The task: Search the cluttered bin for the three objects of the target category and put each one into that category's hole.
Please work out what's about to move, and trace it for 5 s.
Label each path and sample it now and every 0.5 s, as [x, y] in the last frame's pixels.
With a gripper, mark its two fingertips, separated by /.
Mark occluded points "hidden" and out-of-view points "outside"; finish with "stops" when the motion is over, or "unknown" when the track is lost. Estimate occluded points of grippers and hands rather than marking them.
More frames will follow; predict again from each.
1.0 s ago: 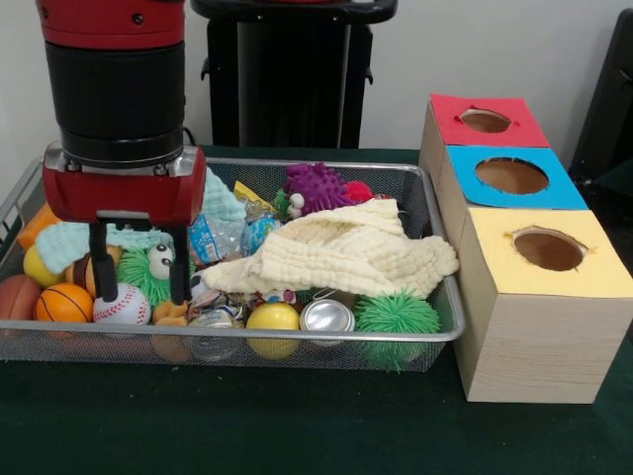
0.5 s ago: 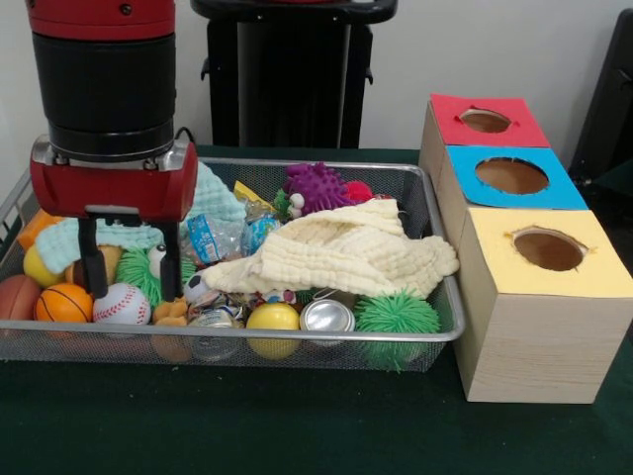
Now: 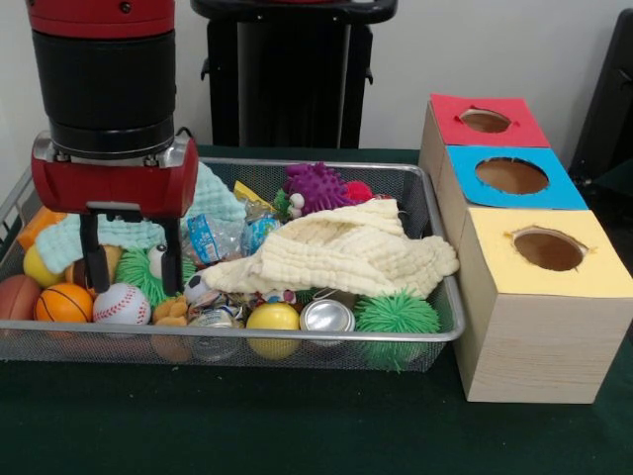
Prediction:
gripper: [157, 295]/[102, 294] [153, 289]/[97, 288] [152, 288]/[96, 287] [168, 307]/[114, 307] [190, 320]/[138, 320] [200, 295]/[148, 295] [197, 287]/[145, 287] [210, 317]/[158, 318] [222, 354]/[173, 356] [213, 372]/[164, 373] [194, 354]/[141, 355]

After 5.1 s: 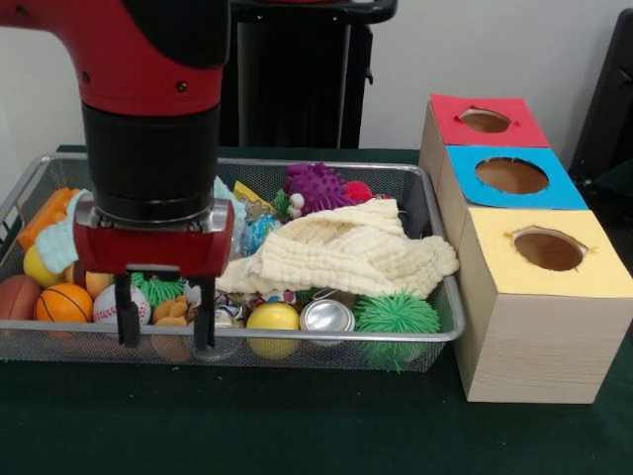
gripper: [186, 348]/[131, 347] [162, 323]/[103, 321] [141, 278]/[86, 275] [140, 261]/[87, 259] [150, 255]/[99, 253] [155, 254]/[104, 252] [167, 290]/[119, 290] [187, 327]/[142, 328] [197, 336]/[153, 337] [199, 335]/[156, 337] [186, 325]/[140, 326]

